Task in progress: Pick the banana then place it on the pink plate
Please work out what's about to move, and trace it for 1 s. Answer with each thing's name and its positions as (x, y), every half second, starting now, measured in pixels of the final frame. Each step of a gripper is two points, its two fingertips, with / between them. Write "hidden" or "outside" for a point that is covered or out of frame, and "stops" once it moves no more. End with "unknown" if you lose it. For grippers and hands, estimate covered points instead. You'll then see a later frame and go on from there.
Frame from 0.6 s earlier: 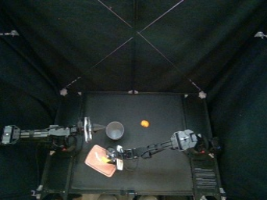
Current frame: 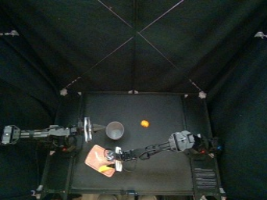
right gripper: (106, 166)/(105, 156) (126, 149)/(122, 142) (141, 136)/(141, 129)

